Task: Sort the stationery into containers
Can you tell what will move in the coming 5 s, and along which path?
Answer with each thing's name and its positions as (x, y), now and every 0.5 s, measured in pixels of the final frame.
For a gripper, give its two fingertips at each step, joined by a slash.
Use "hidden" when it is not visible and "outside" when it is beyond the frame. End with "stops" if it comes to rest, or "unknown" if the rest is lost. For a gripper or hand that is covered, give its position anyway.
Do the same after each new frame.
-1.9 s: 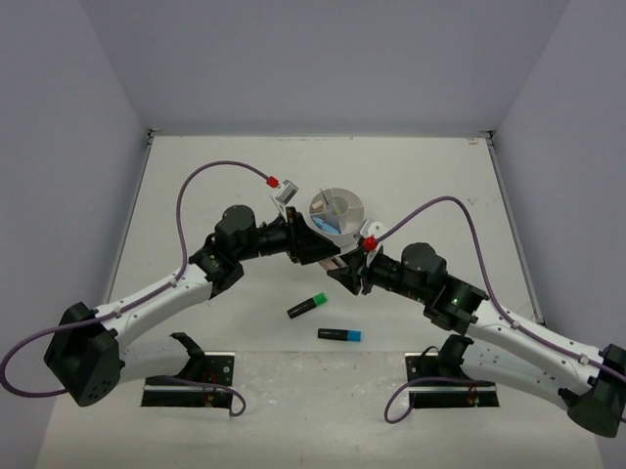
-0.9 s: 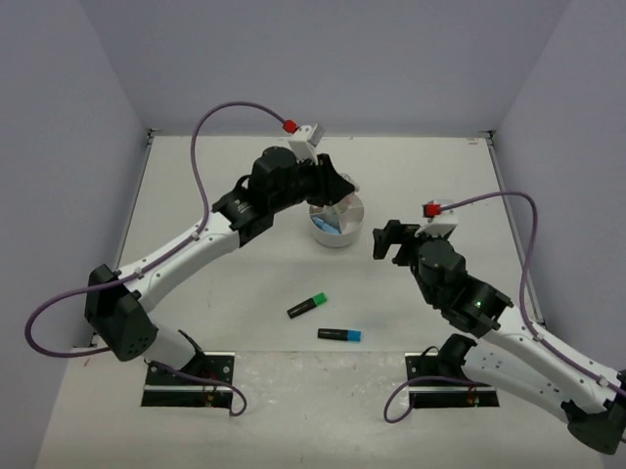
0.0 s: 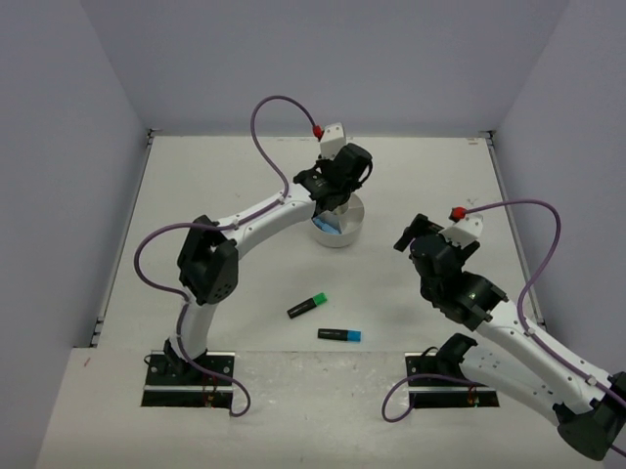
black highlighter with green cap: (307, 305) (307, 305) (307, 305) (307, 305) (307, 305) (307, 305) (307, 305) (307, 305) (309, 303) (302, 298) (305, 291)
robot's left gripper: (341, 178)/(349, 176) (347, 185)/(355, 183) (347, 189)/(355, 186) (346, 194)/(354, 191) (345, 194)/(357, 190) (352, 183)/(383, 180) (285, 242)/(318, 256) (292, 287)/(318, 304) (300, 300)/(310, 307) (295, 302)/(300, 306) (305, 286)/(310, 289)
robot's right gripper: (409, 228)/(443, 244) (407, 230)/(441, 246) (407, 231)/(441, 246) (407, 232)/(440, 247) (406, 231)/(439, 246) (401, 232)/(435, 245) (357, 248)/(386, 238) (349, 258)/(376, 240) (353, 256)/(380, 239) (349, 251)/(376, 242) (316, 268)/(333, 267)

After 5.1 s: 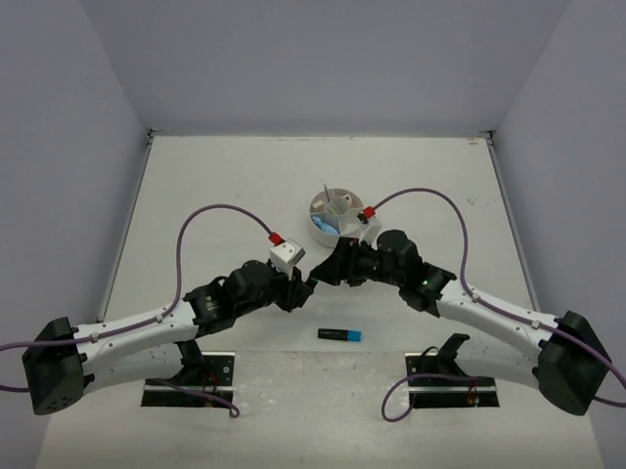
black highlighter with green cap: (306, 289) (311, 278) (344, 238) (368, 209) hidden (348, 224) (354, 220) stops
black highlighter with blue cap: (339, 334) (339, 334) (339, 334) (339, 334) (339, 334) (339, 334) (339, 334) (340, 333) (340, 330) hidden (315, 263)
robot's left gripper: (307, 285)/(312, 289) (307, 286)/(312, 290) (283, 280)/(311, 297) (270, 283)/(299, 297) (272, 284)/(300, 299) (297, 307)/(321, 331) (320, 314)/(335, 347) (327, 317)/(337, 343) (331, 324)/(334, 330) (314, 283)/(320, 288) (308, 272)/(314, 276)
robot's right gripper: (311, 272)/(326, 272) (312, 276)/(315, 276) (345, 238)/(349, 239) (370, 198)/(374, 200) (356, 205)/(361, 207) (359, 204)/(390, 213) (381, 222)/(413, 226) (382, 229)/(413, 231) (385, 232)/(415, 232) (356, 245)/(384, 242) (324, 250)/(339, 246)

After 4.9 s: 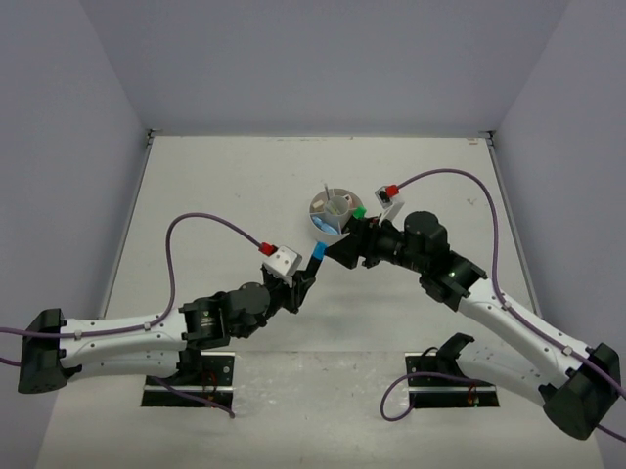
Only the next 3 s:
black highlighter with blue cap: (314, 263) (320, 262) hidden (354, 217) stops
robot's left gripper: (307, 272)/(313, 276) (312, 269)/(324, 278) (285, 262)/(320, 278) (280, 272)/(314, 290) (275, 266)/(309, 280) (206, 221)/(242, 210) (180, 227)/(219, 218)
robot's right gripper: (326, 250)/(341, 245) (320, 253)/(322, 252) (368, 205)/(372, 205) (363, 200)/(366, 201) (347, 197)/(371, 204) (391, 192)/(428, 199) (440, 227)/(480, 231)

